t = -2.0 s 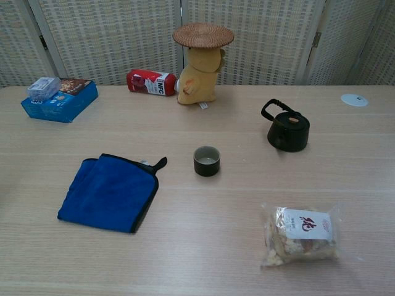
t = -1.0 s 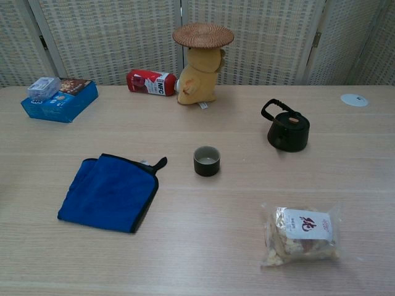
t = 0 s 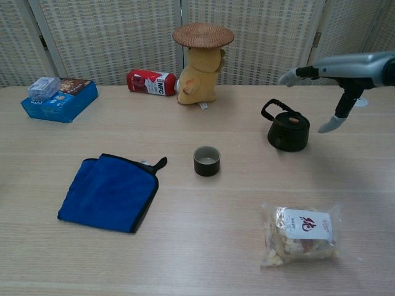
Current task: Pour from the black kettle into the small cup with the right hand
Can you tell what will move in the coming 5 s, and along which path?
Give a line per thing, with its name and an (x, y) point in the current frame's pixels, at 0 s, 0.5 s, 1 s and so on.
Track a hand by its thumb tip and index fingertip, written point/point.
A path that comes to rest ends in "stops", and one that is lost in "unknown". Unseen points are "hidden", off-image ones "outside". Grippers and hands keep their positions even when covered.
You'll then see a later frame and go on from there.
black kettle: (288, 128) (288, 128) (290, 130) (295, 134) (307, 140) (314, 147) (316, 149) (316, 150) (314, 152) (304, 155) (291, 157)
right robot hand: (319, 131)/(279, 82) (294, 132)/(262, 90) (283, 135)/(255, 96) (285, 138)/(258, 100) (293, 135)/(265, 96) (315, 133)/(280, 89) (353, 137)/(312, 88) (374, 148)/(330, 100) (377, 168)/(331, 121) (370, 181)/(321, 134) (355, 182)/(309, 134)

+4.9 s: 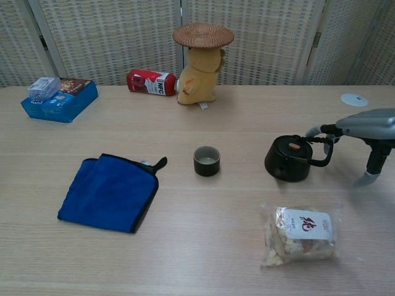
black kettle: (291, 157) (290, 157) (290, 157) (292, 159) (296, 161) (300, 162) (304, 163) (305, 165) (305, 166) (311, 166) (315, 162)
right robot hand: (354, 186)/(306, 136) (362, 166)/(319, 127) (348, 176)/(310, 146) (348, 183)/(312, 157) (352, 192)/(316, 167) (358, 200)/(325, 175) (356, 201)/(338, 180) (331, 189)/(338, 168) (317, 175)/(330, 151) (302, 167)/(330, 140) (301, 157)/(333, 130)

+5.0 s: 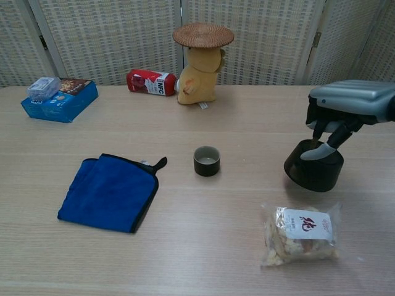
black kettle: (315, 162) (323, 162) (314, 150) (294, 144) (265, 133) (245, 126) (235, 125) (231, 122) (228, 120) (226, 117) (225, 115)
right robot hand: (301, 157)/(333, 130) (304, 140)/(339, 130) (294, 125)/(329, 120) (271, 121)/(300, 117) (239, 115)/(264, 110) (215, 115)/(238, 109) (203, 119)/(225, 112) (198, 121)/(218, 113) (194, 122)/(214, 113) (192, 122)/(211, 113) (191, 122)/(210, 112)

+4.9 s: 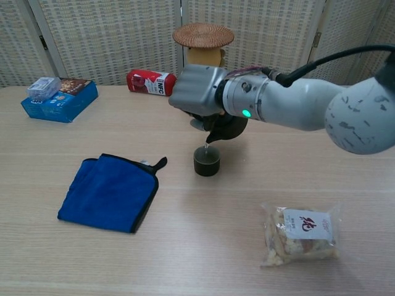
black kettle: (225, 115) (225, 114) (225, 113) (225, 114) (225, 117) (227, 120) (238, 116) (272, 116) (304, 128) (305, 141) (300, 146)
right robot hand: (191, 122)/(210, 112) (191, 122)/(210, 112) (191, 124)/(210, 113) (191, 125)/(210, 114) (191, 126)/(211, 116) (192, 127)/(212, 117) (205, 110)/(226, 102) (244, 97)/(269, 91) (279, 106)/(305, 101) (288, 128)/(314, 114) (289, 140)/(314, 119)

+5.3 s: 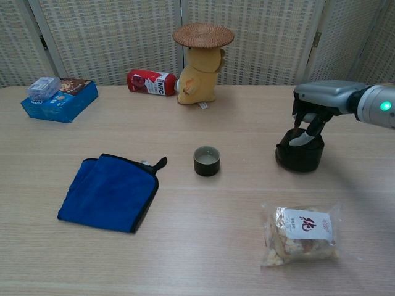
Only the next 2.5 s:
right robot hand: (289, 144)/(314, 121) (291, 151)/(303, 131) (294, 150)/(291, 131) (309, 136)/(294, 110) (351, 124)/(328, 91) outside

